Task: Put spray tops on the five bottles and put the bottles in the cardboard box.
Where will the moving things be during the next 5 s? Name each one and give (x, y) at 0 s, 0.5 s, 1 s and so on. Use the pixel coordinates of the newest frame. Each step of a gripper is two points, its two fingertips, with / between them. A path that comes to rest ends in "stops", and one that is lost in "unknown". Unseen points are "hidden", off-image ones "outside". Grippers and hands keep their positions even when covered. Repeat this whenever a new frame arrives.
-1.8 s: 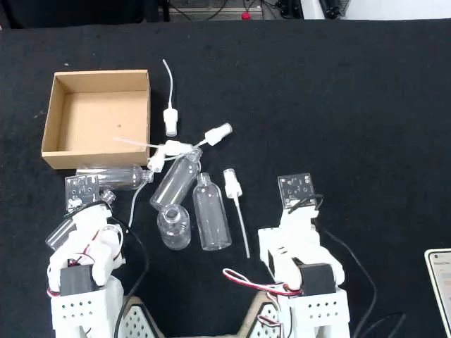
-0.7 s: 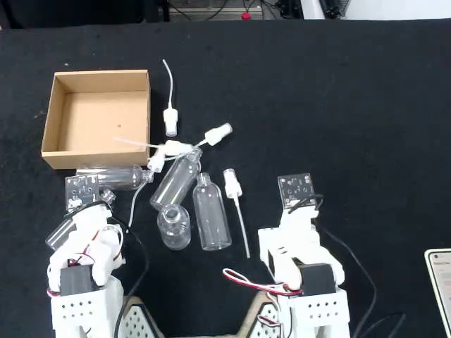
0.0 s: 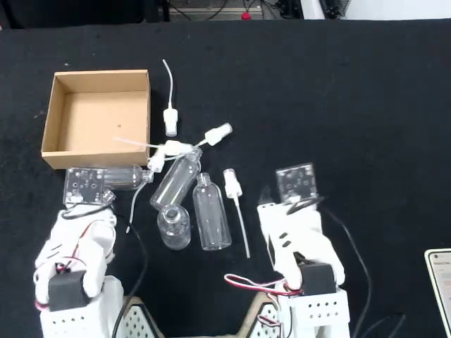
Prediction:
clear plastic bottle: (174, 226) (174, 226) (174, 226) (174, 226) (174, 226) (174, 223) (170, 211) (163, 196) (157, 184) (132, 168) (131, 166)
left gripper: (83, 210)/(103, 211) (66, 169)/(101, 168) (95, 169)/(132, 171) (119, 190)/(151, 205) (142, 208)/(170, 232) (156, 209)/(188, 232) (155, 197)/(187, 214) (149, 185)/(181, 199) (143, 176)/(177, 187) (118, 164)/(152, 169) (116, 163)/(151, 167)
right gripper: (266, 185)/(278, 183) (268, 178)/(280, 173) (285, 161)/(297, 156) (282, 149)/(293, 145) (278, 142)/(289, 139) (278, 142)/(289, 139) (278, 142)/(289, 139) (273, 143)/(285, 140) (261, 144)/(276, 142) (238, 170)/(257, 166) (228, 182)/(248, 176)

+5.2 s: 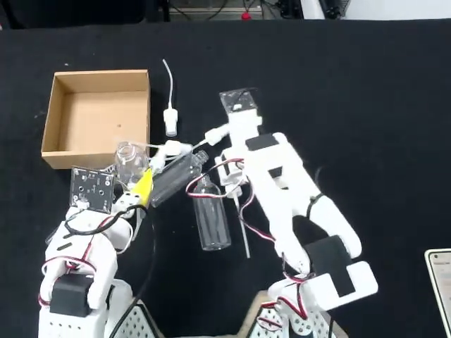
clear plastic bottle: (131, 167) (131, 167) (130, 168) (174, 192) stops
white spray top with tube: (236, 203) (237, 203) (257, 180) (254, 127) (202, 120) (170, 118) (168, 124) (169, 134) (183, 161) (187, 171) (177, 169)
left gripper: (117, 164)/(151, 168) (117, 164)/(151, 168) (116, 165)/(151, 168) (161, 181)/(192, 197) stops
right gripper: (226, 184)/(246, 179) (227, 189)/(239, 186) (248, 162)/(261, 158) (237, 101)/(259, 94) (183, 97)/(209, 86) (151, 98)/(178, 83) (149, 104)/(174, 90) (151, 116)/(174, 102) (168, 146)/(190, 132) (175, 156)/(200, 133) (181, 150)/(207, 130)

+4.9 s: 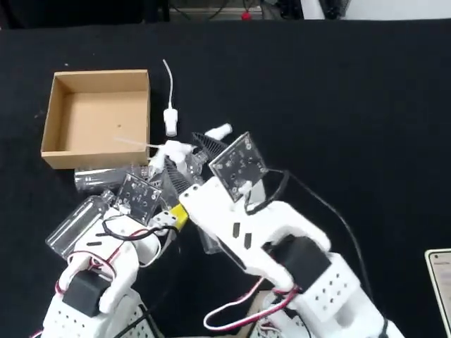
clear plastic bottle: (173, 192) (173, 189) (89, 141) (70, 111) (59, 80) (62, 83) (66, 86) stops
white spray top with tube: (178, 168) (174, 175) (78, 130) (55, 92) (44, 60) (49, 62) (54, 65) stops
left gripper: (161, 182)/(191, 201) (159, 180)/(192, 194) (68, 141)/(111, 137) (49, 106)/(88, 101) (42, 79)/(73, 73) (45, 82)/(75, 74) (49, 84)/(77, 75) stops
right gripper: (165, 156)/(192, 132) (246, 127)/(264, 123) (252, 155)/(264, 156) (251, 159)/(263, 160) (248, 160)/(259, 161) stops

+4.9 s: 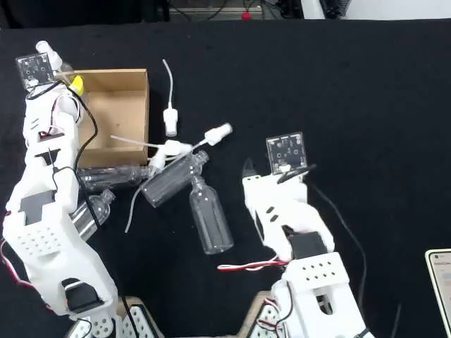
clear plastic bottle: (80, 222) (80, 222) (80, 222) (80, 222) (81, 222) (82, 223) (84, 223) (86, 219) (108, 203) (119, 199) (119, 187)
left gripper: (51, 84)/(78, 75) (49, 88)/(85, 81) (44, 86)/(84, 78) (34, 97)/(75, 90) (42, 129)/(80, 130) (63, 167)/(96, 178) (83, 206)/(111, 227) (80, 204)/(106, 223) (105, 181)/(132, 194) (109, 177)/(143, 182) (107, 172)/(142, 176)
right gripper: (248, 159)/(259, 161) (248, 159)/(259, 161) (248, 159)/(259, 161) (248, 159)/(259, 161) (248, 159)/(259, 161) (248, 159)/(259, 161) (248, 159)/(259, 161) (248, 159)/(259, 161) (247, 158)/(260, 157) (214, 153)/(230, 151) (203, 151)/(222, 154)

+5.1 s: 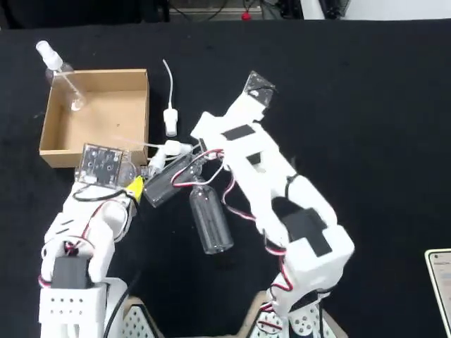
clear plastic bottle: (174, 179) (174, 179) (182, 187) stops
clear plastic bottle: (211, 217) (211, 217) (214, 235) stops
white spray top with tube: (204, 143) (207, 144) (225, 134) (225, 134) (219, 137) (214, 140) (209, 142) (204, 145) (218, 141) (273, 118) (283, 141)
right gripper: (202, 151)/(222, 156) (210, 144)/(228, 152) (271, 121)/(288, 130) (252, 123)/(269, 135) (238, 123)/(255, 136) (224, 124)/(241, 136) (209, 125)/(228, 137) (207, 129)/(218, 135) (223, 125)/(234, 131) (271, 105)/(282, 111) (281, 145)/(296, 145)

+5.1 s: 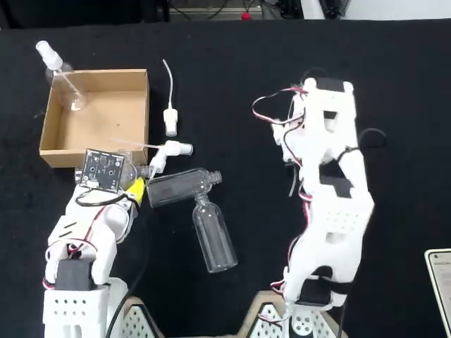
clear plastic bottle: (121, 183) (121, 183) (121, 183) (122, 183) (150, 188) (185, 186) (192, 185) stops
white spray top with tube: (285, 146) (280, 152) (277, 151) (283, 131) (299, 115) (285, 95) (259, 75) (248, 81) (241, 84) (235, 101) (238, 104)
left gripper: (109, 172)/(143, 177) (109, 172)/(143, 177) (109, 172)/(143, 177) (110, 172)/(144, 177) (144, 172)/(177, 186) (183, 167)/(214, 189) (190, 165)/(221, 188) (191, 162)/(222, 186) stops
right gripper: (283, 153)/(299, 152) (287, 145)/(305, 145) (273, 139)/(287, 139) (276, 113)/(289, 113) (291, 92)/(308, 92) (276, 67)/(303, 68) (250, 47)/(278, 49) (240, 52)/(268, 56) (230, 56)/(260, 58) (220, 75)/(247, 76) (220, 71)/(248, 72)

